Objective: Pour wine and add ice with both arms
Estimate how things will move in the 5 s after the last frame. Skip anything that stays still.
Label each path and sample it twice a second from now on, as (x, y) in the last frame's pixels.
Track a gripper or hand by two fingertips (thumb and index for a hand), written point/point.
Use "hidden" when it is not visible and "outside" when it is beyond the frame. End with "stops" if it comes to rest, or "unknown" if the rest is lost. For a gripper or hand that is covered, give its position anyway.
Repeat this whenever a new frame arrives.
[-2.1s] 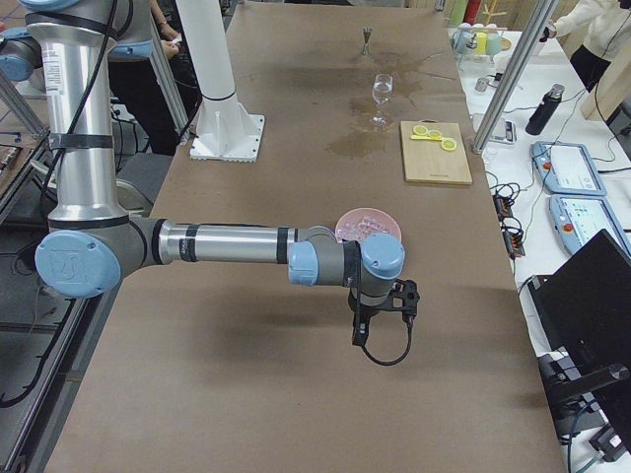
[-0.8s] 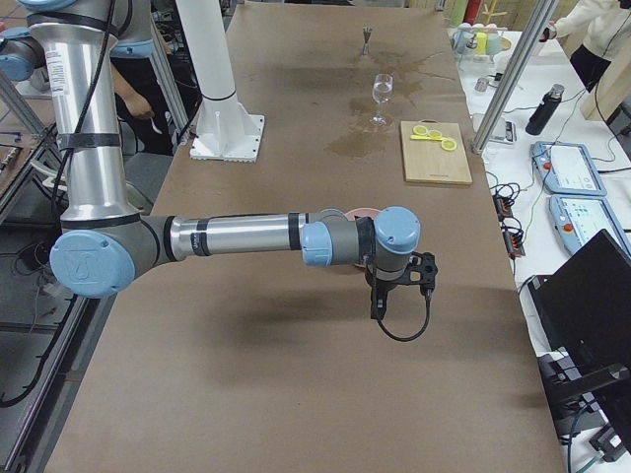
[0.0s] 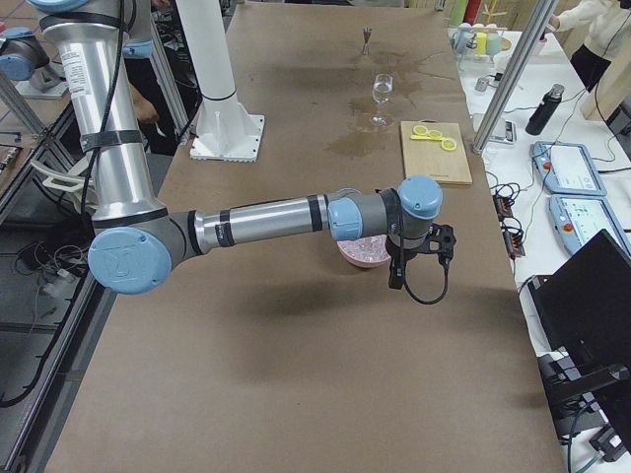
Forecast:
robot's right gripper: (395, 252)/(393, 283) (402, 232)/(399, 259) (402, 219)/(399, 241) (394, 217)/(391, 235) (379, 230)/(375, 245) (368, 232)/(364, 248) (360, 236)/(356, 252) (357, 239)/(355, 250) (358, 237)/(357, 243) (363, 236)/(362, 242) (369, 232)/(367, 238)

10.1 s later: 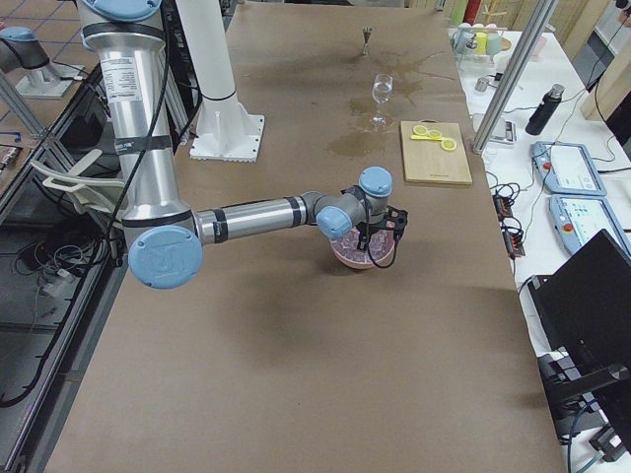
clear ice cube: (359, 250) (359, 250) (359, 250) (366, 243) (372, 236) (383, 228) (391, 222) (398, 219) (404, 216) (406, 213) (404, 210)
robot's left gripper: outside outside outside/(357, 0) (358, 3)/(360, 9) (359, 10)/(361, 16) (360, 16)/(362, 23) (359, 23)/(361, 30) (360, 30)/(361, 38) (361, 34)/(363, 43) stops
robot's right gripper: (366, 239)/(363, 251) (364, 239)/(361, 250) (362, 241)/(360, 249) (364, 235)/(363, 241) (373, 227)/(371, 233) (385, 220)/(383, 227) (395, 214)/(394, 221) (401, 213)/(400, 219) (404, 209)/(403, 215) (405, 206)/(405, 213) (403, 202)/(402, 209)

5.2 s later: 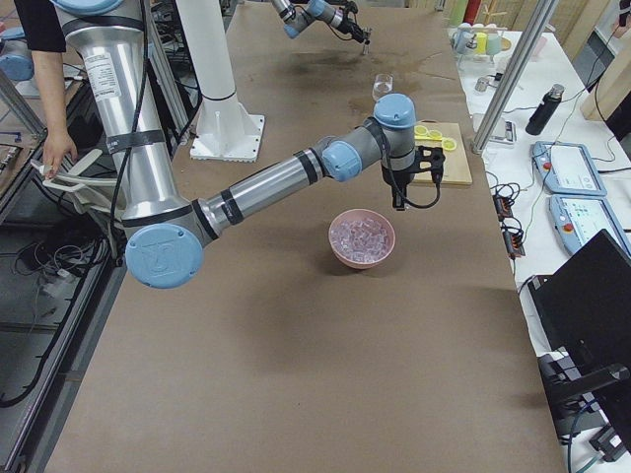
steel jigger: (367, 40) (367, 40) (367, 40) (367, 40) (367, 40) (369, 38) (369, 34) (370, 31) (377, 36) (383, 40) hidden
clear ice cube: (403, 209) (405, 205) (409, 192) (412, 179) (412, 173) (412, 168) (411, 161) (409, 153) (407, 146) (407, 140) (409, 133)
human hand on the left: (74, 160)/(53, 175) (65, 163)/(51, 178) (62, 167)/(50, 178) stops
robot's left gripper: (365, 37)/(368, 44) (367, 40)/(370, 47) (368, 41)/(370, 47) (369, 40)/(371, 45) (372, 42)/(373, 46) (373, 42)/(373, 44) (374, 39)/(374, 42) (374, 34)/(374, 37) (378, 39)/(377, 43) (389, 45)/(388, 49) (393, 45)/(393, 49)
robot's right gripper: (401, 203)/(401, 210) (401, 204)/(401, 211) (405, 186)/(405, 192) (406, 173)/(406, 179) (406, 167)/(406, 173) (406, 164)/(407, 170) (406, 154)/(406, 160) (404, 149)/(404, 154) (402, 141)/(402, 146) (401, 138)/(401, 143) (409, 133)/(409, 138)

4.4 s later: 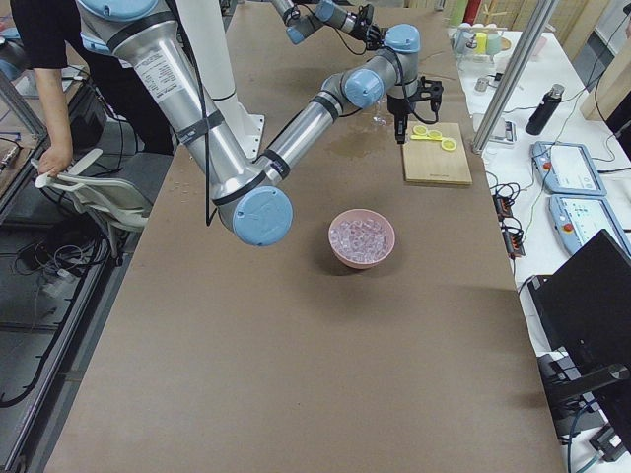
clear ice cube: (406, 141) (408, 134) (410, 127) (412, 120) (407, 116) (402, 112) (398, 109) (394, 107) (392, 104) (392, 99) (392, 97)
robot's left gripper: (387, 45)/(387, 48) (393, 45)/(393, 49) (390, 45)/(390, 49) (387, 48)/(387, 53) (386, 53)/(385, 58) (388, 56)/(387, 61) stops
robot's right gripper: (401, 138)/(401, 144) (407, 134)/(407, 139) (414, 128)/(413, 133) (408, 120)/(407, 125) (402, 115)/(401, 120) (398, 111)/(397, 116) (393, 108)/(393, 113) (390, 106)/(389, 111) (389, 103)/(388, 108) (389, 98)/(388, 103) (389, 96)/(388, 101)

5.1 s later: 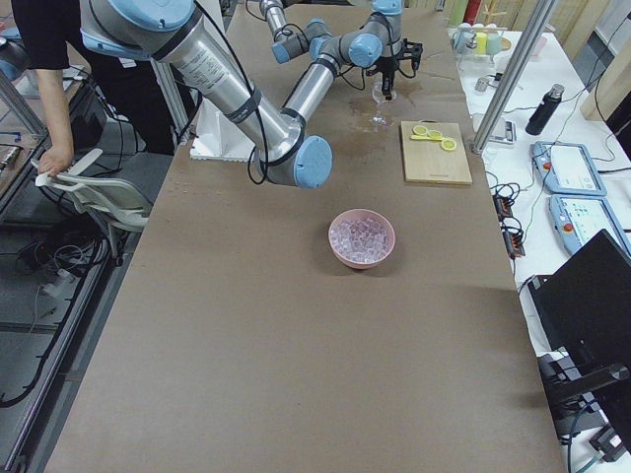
clear ice cube: (392, 97) (393, 96) (393, 95) (393, 95) (394, 94) (394, 94) (394, 94) (394, 94) (395, 92) (396, 89) (399, 79)
human hand on the left: (64, 170)/(47, 177) (61, 169)/(47, 177) (58, 167)/(46, 177) (48, 130)/(47, 140) (39, 90)/(48, 100) outside outside outside outside outside outside
robot's left gripper: (390, 58)/(389, 64) (390, 58)/(389, 63) (390, 57)/(389, 63) (390, 57)/(389, 62) (390, 57)/(389, 62) (391, 56)/(389, 61) (391, 54)/(390, 59) (392, 55)/(390, 60) (392, 53)/(391, 59) (391, 39)/(390, 45) (392, 30)/(391, 35)
robot's right gripper: (389, 96)/(388, 100) (389, 95)/(389, 100) (390, 94)/(389, 99) (390, 94)/(389, 99) (390, 94)/(389, 99) (390, 94)/(389, 99) (390, 93)/(390, 98) (391, 93)/(390, 97) (391, 93)/(390, 97) (392, 89)/(391, 94) (396, 78)/(395, 83)

